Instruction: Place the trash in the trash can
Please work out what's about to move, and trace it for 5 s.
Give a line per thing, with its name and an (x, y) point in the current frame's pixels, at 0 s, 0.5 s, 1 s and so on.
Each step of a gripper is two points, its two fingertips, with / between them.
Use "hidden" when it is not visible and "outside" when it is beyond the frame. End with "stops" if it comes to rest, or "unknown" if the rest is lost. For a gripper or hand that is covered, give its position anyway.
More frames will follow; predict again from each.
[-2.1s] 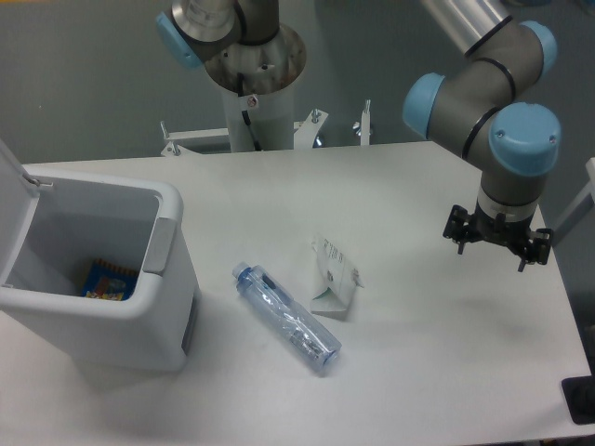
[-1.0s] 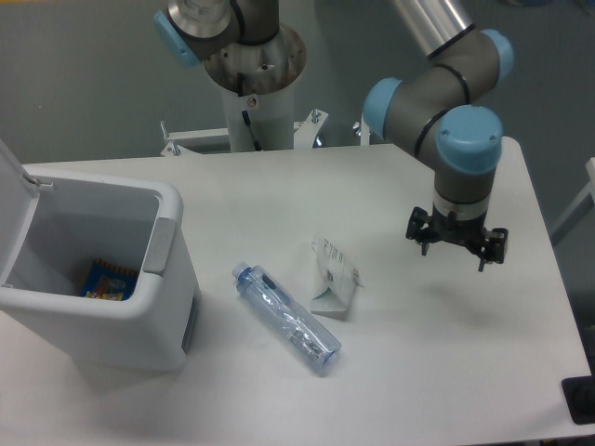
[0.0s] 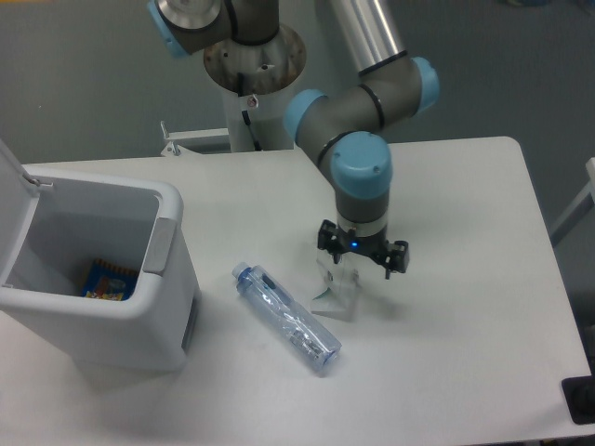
white plastic wrapper: (335, 277) (335, 277) (334, 279) (333, 288) (336, 297) (342, 312) (292, 286) (192, 243) (118, 222) (94, 231) (119, 277)
gripper: (385, 274)/(338, 260) (350, 263)/(305, 247) (337, 272)/(312, 265) (329, 273)/(329, 273) (342, 278)/(342, 278) (355, 294)/(355, 294) (310, 279)/(310, 279) (198, 225)/(198, 225) (114, 200)/(114, 200) (114, 202)/(54, 184) (152, 217)/(79, 199)

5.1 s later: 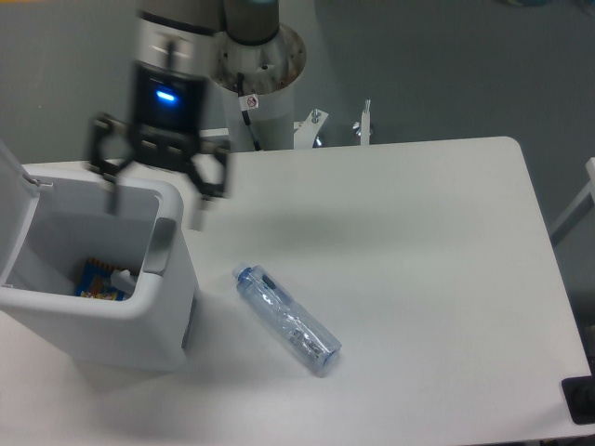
clear plastic bottle: (288, 318) (288, 318) (288, 318) (288, 318) (288, 318) (288, 318) (288, 318) (288, 318) (288, 316) (289, 311) (297, 307)
gripper: (177, 222)/(103, 207) (388, 273)/(322, 275) (420, 317)/(368, 329) (400, 330)/(353, 350) (387, 323)/(340, 343) (389, 320)/(342, 341) (387, 319)/(340, 340) (347, 331)/(300, 350) (347, 331)/(301, 351) (339, 335)/(302, 352) (334, 338)/(303, 352)

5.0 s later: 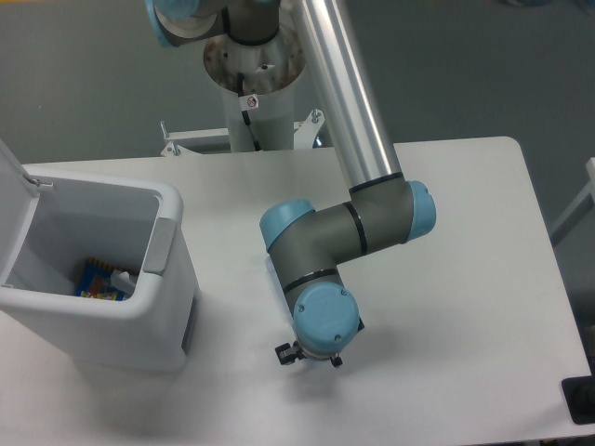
clear plastic bottle: (297, 307) (306, 311) (321, 321) (303, 302) (271, 278) (192, 251) (112, 230) (101, 246) (80, 258) (75, 256) (75, 256)
gripper: (334, 338)/(303, 352) (344, 339)/(313, 353) (361, 351)/(327, 367) (353, 333)/(313, 346) (318, 294)/(265, 296) (240, 246)/(175, 232) (134, 249)/(67, 230) (106, 265)/(38, 244) (126, 274)/(41, 246) (302, 307)/(227, 296) (431, 309)/(367, 308)

